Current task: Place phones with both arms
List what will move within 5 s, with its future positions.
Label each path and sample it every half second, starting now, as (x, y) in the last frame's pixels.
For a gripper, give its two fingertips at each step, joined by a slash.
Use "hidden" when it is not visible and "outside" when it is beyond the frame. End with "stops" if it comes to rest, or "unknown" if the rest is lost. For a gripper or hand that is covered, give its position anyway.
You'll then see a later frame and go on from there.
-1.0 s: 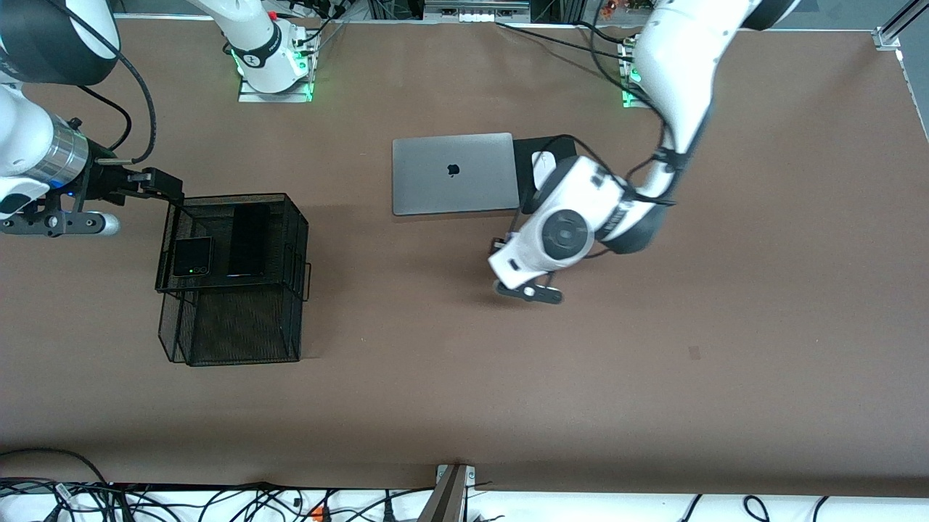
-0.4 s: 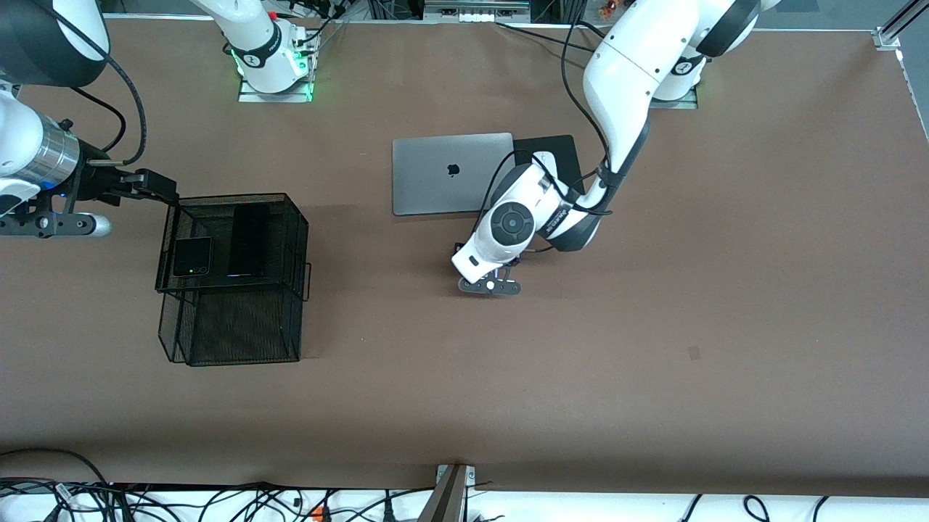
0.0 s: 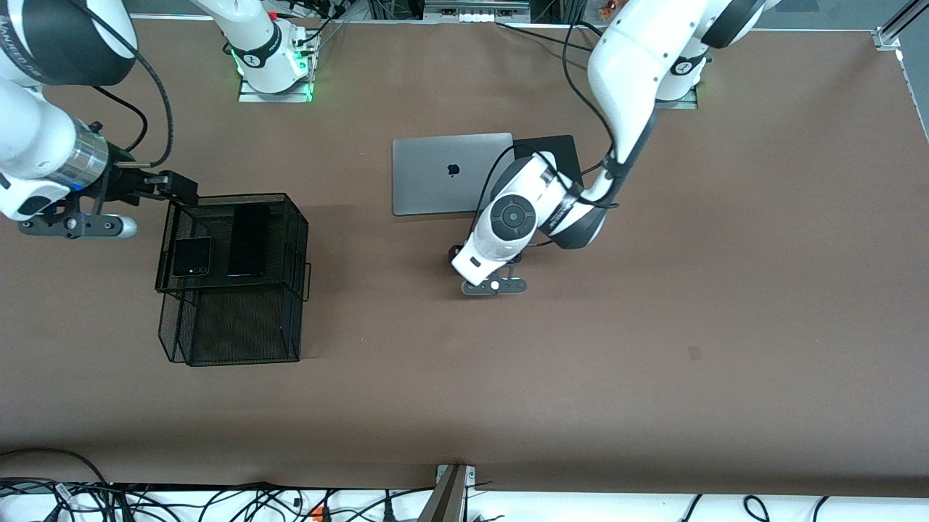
lavender folding phone: hidden (479, 258) (479, 258) (479, 258) (479, 258) (479, 258) (479, 258) (480, 257) (481, 255) (483, 253) (435, 257)
robot's left gripper: (462, 260)/(500, 259) (590, 268)/(638, 261) (729, 260)/(786, 258) (781, 198)/(839, 193) (768, 180)/(823, 175) (769, 199)/(824, 194) stops
robot's right gripper: (140, 201)/(193, 202) (190, 213)/(242, 216) (281, 226)/(329, 234) (401, 227)/(443, 236) (455, 228)/(494, 237) (460, 242)/(497, 249) (462, 253)/(498, 259) (461, 258)/(497, 262) (463, 260)/(494, 264) (461, 260)/(493, 264) (456, 233)/(493, 238)

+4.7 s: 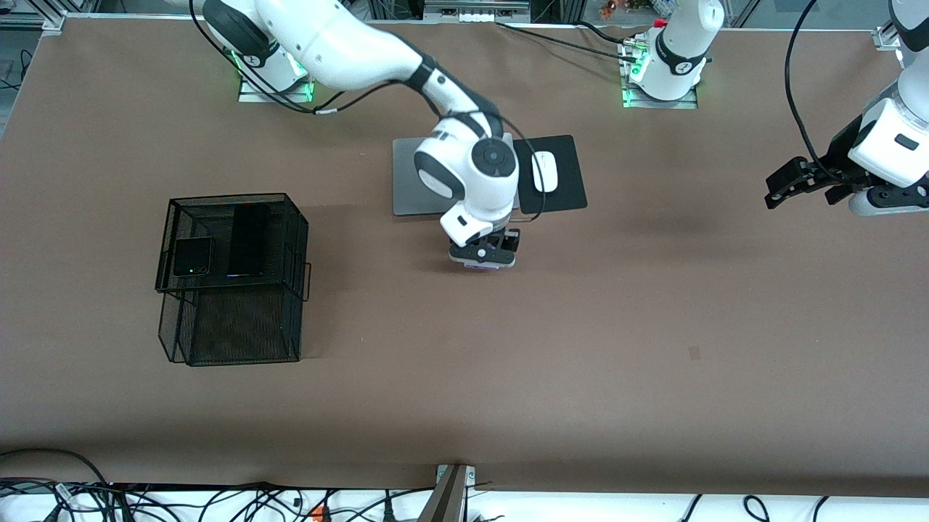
lavender folding phone: (483, 252) (395, 261) (308, 271) (214, 296) (202, 327) (215, 330) (226, 328) stops
robot's right gripper: (465, 249)/(498, 253) (426, 228)/(466, 231) (299, 257)/(343, 254) (179, 288)/(224, 277) (181, 325)/(220, 317) (204, 329)/(240, 324) (210, 328)/(248, 324) (200, 333)/(243, 329) (161, 300)/(208, 295) (109, 252)/(164, 248) (85, 220)/(139, 218)

